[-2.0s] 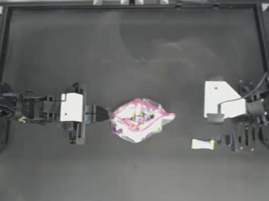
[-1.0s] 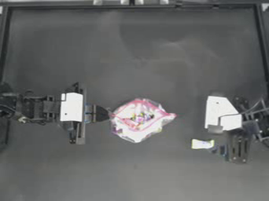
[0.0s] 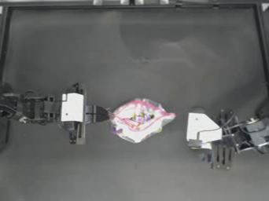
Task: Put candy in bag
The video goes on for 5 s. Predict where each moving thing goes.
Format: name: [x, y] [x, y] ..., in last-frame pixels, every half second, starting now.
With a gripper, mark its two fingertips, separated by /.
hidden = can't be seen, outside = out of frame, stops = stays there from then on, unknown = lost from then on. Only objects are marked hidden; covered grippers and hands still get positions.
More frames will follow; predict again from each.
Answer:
white and green wrapped candy: [203, 144] [203, 144] [203, 144] hidden hidden [199, 146] [180, 131] [161, 118] [144, 115] [141, 114] [138, 114]
right gripper: [202, 131]/[201, 158] [200, 133]/[199, 157] [198, 136]/[197, 156] [198, 141]/[198, 149] [198, 142]/[198, 148] [198, 144]/[198, 149] [179, 128]/[178, 133] [160, 115]/[159, 120] [143, 113]/[143, 118] [140, 112]/[140, 117] [136, 107]/[136, 118]

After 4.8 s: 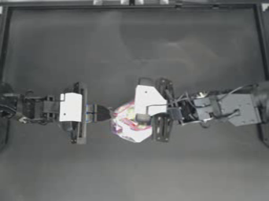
white and green wrapped candy: [138, 114] [137, 116] [136, 116] [136, 116] [136, 117] stops
left gripper: [116, 113]/[116, 115] [116, 113]/[116, 115] [116, 113]/[116, 115] [116, 111]/[116, 113] [111, 110]/[111, 112] [105, 110]/[105, 112] [102, 110]/[102, 112] [102, 109]/[102, 113] [104, 101]/[105, 119] [101, 94]/[102, 120] [90, 89]/[92, 116]
right gripper: [138, 111]/[137, 117] [134, 99]/[133, 121] [138, 92]/[139, 120] [144, 89]/[145, 118] [149, 89]/[149, 117] [153, 89]/[153, 117] [153, 89]/[154, 117] [153, 90]/[154, 118] [153, 91]/[154, 119] [157, 92]/[158, 120] [165, 92]/[166, 120]

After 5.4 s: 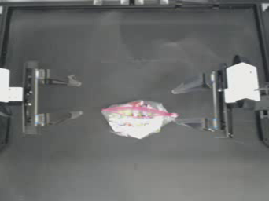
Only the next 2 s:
left gripper: [81, 85]/[83, 112] [70, 83]/[71, 111] [60, 84]/[61, 112] [51, 85]/[51, 114] [44, 86]/[44, 115]
right gripper: [172, 92]/[174, 121] [183, 89]/[184, 118] [192, 88]/[194, 117] [203, 86]/[204, 115] [206, 87]/[208, 117]

